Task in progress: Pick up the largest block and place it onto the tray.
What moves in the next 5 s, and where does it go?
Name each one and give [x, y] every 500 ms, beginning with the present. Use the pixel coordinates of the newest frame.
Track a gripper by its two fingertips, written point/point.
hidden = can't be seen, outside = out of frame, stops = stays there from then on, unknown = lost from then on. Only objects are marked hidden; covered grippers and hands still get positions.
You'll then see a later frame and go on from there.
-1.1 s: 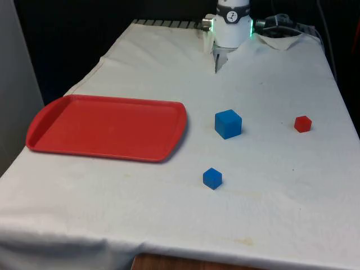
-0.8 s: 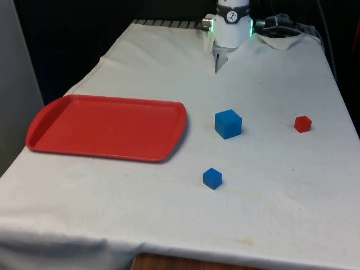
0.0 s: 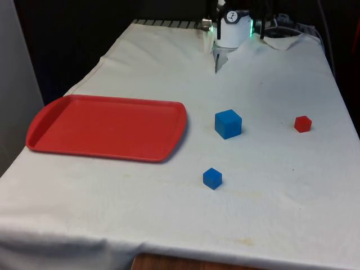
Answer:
large blue block: [228, 124] [228, 124] [228, 124] [228, 124] [228, 124] [228, 124] [227, 123] [226, 121] [226, 110] [223, 93] [213, 80]
black robot gripper: [219, 39]/[262, 39] [217, 57]/[259, 57] [216, 72]/[256, 73] [214, 87]/[254, 88] [213, 101]/[250, 102] [211, 116]/[247, 116] [212, 118]/[243, 119] [214, 121]/[239, 121] [214, 113]/[237, 112] [211, 96]/[235, 95] [200, 83]/[225, 83]

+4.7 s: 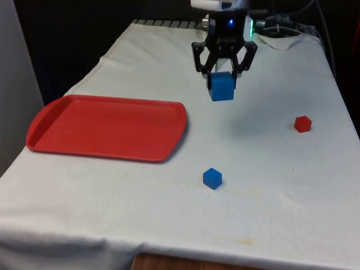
large blue block: [222, 86] [206, 76] [187, 75] [166, 75] [146, 75] [130, 83] [118, 96] [114, 106] [115, 112] [116, 117] [117, 118]
black robot gripper: [209, 89]/[234, 88] [193, 79]/[219, 79] [174, 77]/[199, 78] [153, 76]/[178, 78] [133, 76]/[158, 80] [118, 83]/[142, 88] [106, 96]/[130, 101] [103, 105]/[125, 110] [103, 110]/[125, 115] [102, 114]/[127, 118] [98, 111]/[130, 115]

